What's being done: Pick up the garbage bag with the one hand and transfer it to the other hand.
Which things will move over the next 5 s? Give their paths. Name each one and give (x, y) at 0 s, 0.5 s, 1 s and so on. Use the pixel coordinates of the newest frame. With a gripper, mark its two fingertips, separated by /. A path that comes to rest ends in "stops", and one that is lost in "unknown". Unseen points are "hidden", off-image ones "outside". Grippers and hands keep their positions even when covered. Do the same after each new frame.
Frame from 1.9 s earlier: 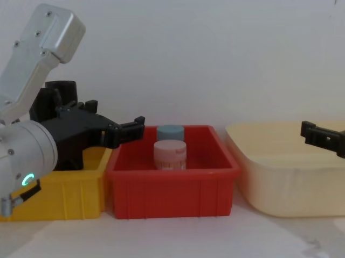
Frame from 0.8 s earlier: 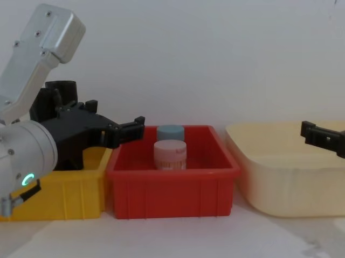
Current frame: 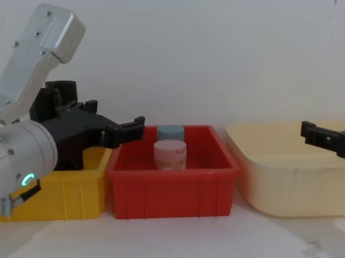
robot's right gripper: (304, 125)/outside (304, 126)/outside (305, 137)/outside (280, 135)/(326, 120) (233, 137)/(273, 115) (193, 137)/(230, 114) (162, 133)/(198, 111) (151, 135)/(187, 115) (150, 144)/(184, 122) (150, 153)/(183, 130) (154, 154)/(180, 136)

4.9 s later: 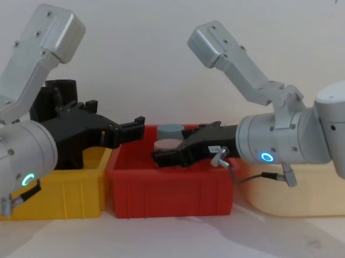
pink-lidded toothpick jar: (170, 167) (171, 166) (188, 135) (212, 114) (267, 132) (289, 151) (289, 167) stops
robot's left gripper: (98, 102)/(143, 120) (98, 102)/(143, 120) (98, 102)/(143, 120) (98, 102)/(143, 120) (98, 102)/(143, 120) (98, 102)/(143, 120) (98, 102)/(143, 120) (97, 101)/(142, 118) (73, 85)/(119, 96) (53, 81)/(101, 89) (16, 96)/(67, 106)
robot's right gripper: (153, 155)/(182, 134) (156, 154)/(179, 137) (161, 136)/(184, 121) (204, 82)/(230, 71) (263, 90)/(290, 80) (279, 112)/(319, 96) (286, 118)/(325, 101) (290, 106)/(331, 91) (291, 103)/(332, 87) stops

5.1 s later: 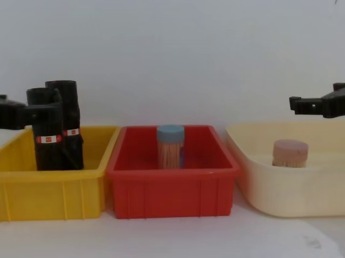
black garbage bag roll: (49, 140) (49, 140) (49, 140) (49, 140) (49, 140) (56, 139) (60, 138) (64, 125) (90, 104) (116, 82) (142, 61)
robot's left gripper: (6, 97)/(58, 108) outside/(22, 116) outside/(25, 125) (11, 128)/(52, 134) (39, 130)/(75, 136) (57, 127)/(83, 133) (64, 128)/(82, 132) (68, 113)/(84, 117) (68, 79)/(84, 82) (97, 65)/(112, 67) (146, 52)/(161, 52)

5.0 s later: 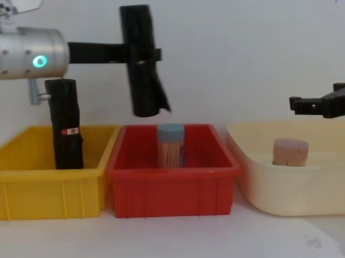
black garbage bag roll: (142, 61) (184, 50) (219, 42) (224, 44) (226, 44) (226, 45) (226, 45) (226, 45) (226, 45) (225, 45) (228, 46)
robot's left gripper: (146, 52)/(161, 52) (205, 24)/(219, 23) (224, 28)/(239, 28) (229, 30)/(244, 30) (231, 30)/(245, 31) (231, 30)/(246, 31) (231, 30)/(246, 31) (231, 30)/(246, 31) (231, 30)/(246, 31) (230, 30)/(249, 31) (223, 30)/(255, 31)
robot's right gripper: (291, 101)/(333, 86) (291, 101)/(333, 86) (291, 101)/(333, 86) (271, 86)/(311, 73) (244, 80)/(282, 68) (227, 77)/(262, 65) (207, 75)/(242, 64) (196, 73)/(229, 62) (198, 69)/(219, 62) (198, 68)/(217, 62) (202, 69)/(221, 63)

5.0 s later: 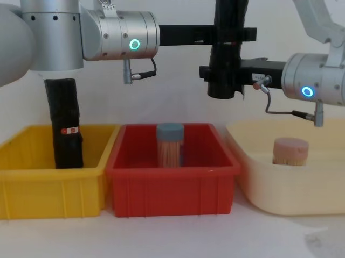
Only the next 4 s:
black garbage bag roll: (228, 46) (264, 51) (295, 72) (318, 116) (329, 134) stops
robot's right gripper: (202, 69)/(221, 63) (236, 76)/(255, 70) (277, 85)/(297, 78) (300, 104)/(322, 96) (301, 114)/(337, 101) (304, 116)/(339, 102) (329, 117)/outside outside outside

